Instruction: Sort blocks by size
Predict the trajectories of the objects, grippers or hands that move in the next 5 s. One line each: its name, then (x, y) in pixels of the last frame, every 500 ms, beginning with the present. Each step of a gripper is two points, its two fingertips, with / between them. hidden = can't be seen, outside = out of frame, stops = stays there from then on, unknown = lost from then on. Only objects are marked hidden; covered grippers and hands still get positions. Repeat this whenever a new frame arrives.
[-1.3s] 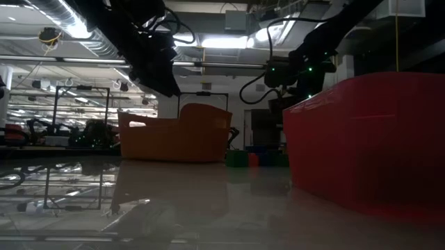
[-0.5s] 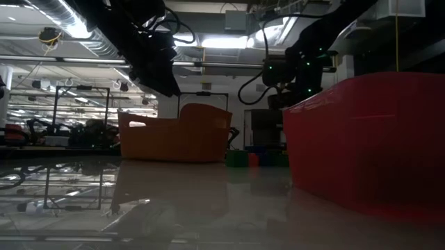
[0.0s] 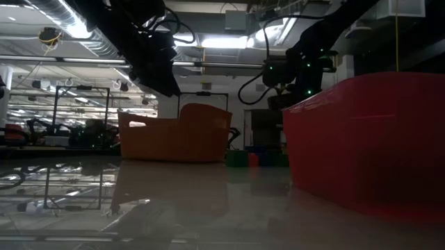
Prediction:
flat yellow block: (287, 149) (287, 149) (287, 149) (287, 149) (287, 149) hidden hidden (281, 122) (239, 102) hidden hidden
robot's left gripper: (172, 96)/(179, 95) (172, 96)/(179, 95) (172, 96)/(179, 95) (173, 95)/(180, 94) (173, 95)/(180, 94) (173, 95)/(180, 94) (173, 95)/(180, 94) (173, 95)/(180, 94) (173, 95)/(180, 94) (173, 95)/(180, 94) (210, 64)/(213, 57)
robot's right gripper: (300, 151)/(297, 150) (299, 148)/(296, 147) (298, 149)/(295, 148) (297, 154)/(295, 154) (296, 154)/(294, 154) (292, 149)/(290, 149) (301, 159)/(300, 158) (294, 146)/(293, 146) (229, 94)/(230, 94) (216, 94)/(219, 94) (264, 99)/(264, 97)

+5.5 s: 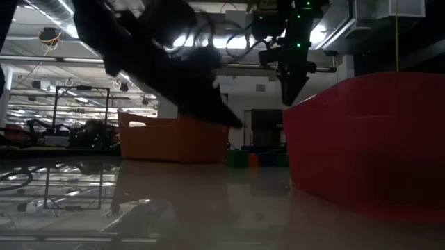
green block: (236, 158) (236, 158) (236, 158) (237, 159) (237, 159) (241, 155) (257, 130) (282, 79) hidden hidden hidden
robot's left gripper: (235, 125)/(241, 126) (231, 148)/(239, 151) (238, 139)/(246, 141) (231, 148)/(239, 150) (230, 149)/(239, 150) (238, 167)/(247, 168) (259, 134)/(264, 131) (316, 65)/(320, 51) (361, 75)/(381, 51) (314, 88)/(321, 78) (298, 94)/(305, 87)
robot's right gripper: (290, 104)/(287, 102) (291, 104)/(289, 103) (291, 104)/(288, 103) (290, 103)/(288, 103) (290, 103)/(288, 103) (291, 104)/(288, 103) (301, 105)/(297, 109) (309, 129)/(305, 131) (296, 135)/(291, 136) (304, 151)/(296, 149) (301, 150)/(290, 149)

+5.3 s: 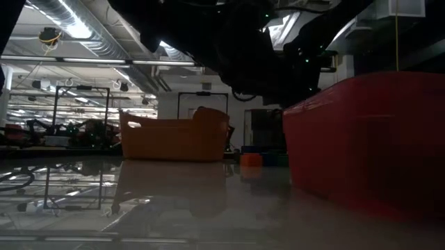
orange plastic bin: (175, 137) (175, 137) (175, 137) (175, 137) (175, 137) (175, 137) (179, 137) (182, 137) (183, 137) (185, 137) (188, 137)
flat dark block: (276, 151) (276, 151) (276, 123) (216, 82) hidden hidden hidden hidden hidden hidden hidden
robot's left gripper: (297, 95)/(305, 89) (291, 99)/(297, 94) (218, 81)/(222, 81) (200, 86)/(206, 88) (198, 91)/(206, 92) (202, 102)/(212, 103) (212, 120)/(220, 122) (209, 111)/(215, 113) (160, 120)/(166, 122) (146, 144)/(155, 149) (147, 143)/(155, 149)
robot's right gripper: (297, 152)/(285, 151) (304, 168)/(293, 167) (280, 128)/(274, 127) (216, 80)/(217, 76) (219, 90)/(221, 83) (258, 87)/(257, 80) (294, 108)/(286, 111) (281, 134)/(274, 132) (279, 142)/(272, 138) (281, 158)/(274, 153) (280, 156)/(277, 154)

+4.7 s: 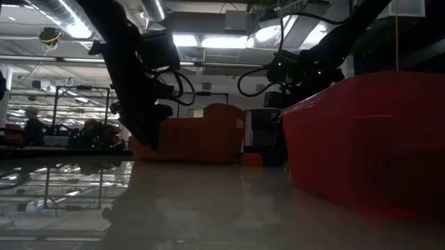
green block: (277, 159) hidden hidden hidden (383, 61) hidden hidden hidden hidden hidden hidden
robot's left gripper: (146, 144)/(156, 149) (153, 136)/(162, 140) (207, 98)/(217, 92) (240, 118)/(251, 115) (241, 131)/(252, 129) (243, 134)/(252, 133) (243, 137)/(252, 136) (253, 130)/(263, 126) (255, 126)/(268, 126) (246, 148)/(257, 151) (246, 152)/(257, 155)
robot's right gripper: (281, 158)/(275, 154) (287, 147)/(284, 146) (308, 104)/(303, 107) (383, 78)/(363, 86) (410, 64)/(384, 76) (409, 64)/(383, 77) (416, 58)/(375, 80) (425, 57)/(381, 77) (354, 50)/(335, 58) (333, 65)/(321, 70) (320, 72)/(312, 76)

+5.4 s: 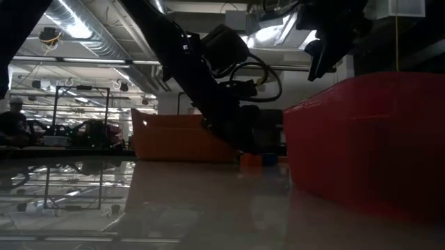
orange block: (251, 160) (251, 160) (251, 160) (249, 160) (274, 127) (306, 85) (325, 60) hidden hidden hidden hidden
blue block: (266, 159) (266, 159) (266, 159) (266, 159) (266, 159) (266, 159) (266, 159) (266, 159) (266, 159) (267, 159) (275, 138)
dark blue block: hidden (255, 153) hidden hidden hidden hidden (255, 153) (255, 153) (245, 155) (236, 157) (233, 157)
robot's left gripper: (246, 151)/(256, 155) (258, 137)/(269, 139) (244, 146)/(257, 150) (241, 161)/(255, 166) (249, 158)/(256, 159) (305, 96)/(314, 89) (321, 96)/(332, 84) (286, 82)/(296, 65) (220, 56)/(223, 52) (216, 53)/(217, 49) (208, 64)/(209, 61)
robot's right gripper: (319, 74)/(312, 78) (320, 74)/(312, 78) (320, 74)/(312, 78) (329, 87)/(320, 90) (328, 107)/(318, 108) (302, 95)/(297, 97) (276, 97)/(278, 101) (266, 128)/(274, 129) (265, 147)/(274, 148) (261, 156)/(272, 155) (264, 159)/(270, 158)

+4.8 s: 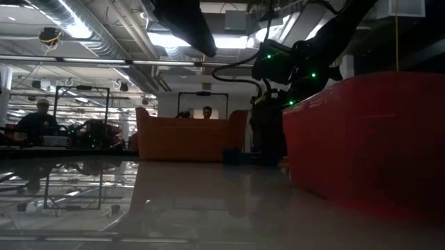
blue block: (268, 159) (287, 107) (324, 67) hidden hidden hidden hidden hidden hidden hidden hidden
dark blue block: (233, 157) (233, 157) (233, 157) (233, 157) (233, 157) (233, 157) (233, 157) (233, 157) (245, 149) (284, 108) (314, 66)
robot's left gripper: (214, 55)/(215, 51) (201, 94)/(206, 92) (215, 109)/(225, 105) (221, 126)/(232, 124) (222, 140)/(234, 140) (225, 147)/(236, 149) (226, 150)/(236, 153) (228, 151)/(237, 153) (230, 153)/(235, 154) (289, 99)/(292, 91) (308, 54)/(311, 35)
robot's right gripper: (263, 164)/(272, 163) (266, 118)/(270, 126) (355, 39)/(340, 66) (413, 17)/(371, 61) (410, 21)/(368, 65) (412, 25)/(368, 67) (413, 26)/(368, 67) (412, 26)/(368, 67) (412, 26)/(368, 67) (389, 39)/(354, 73) (343, 77)/(325, 81)

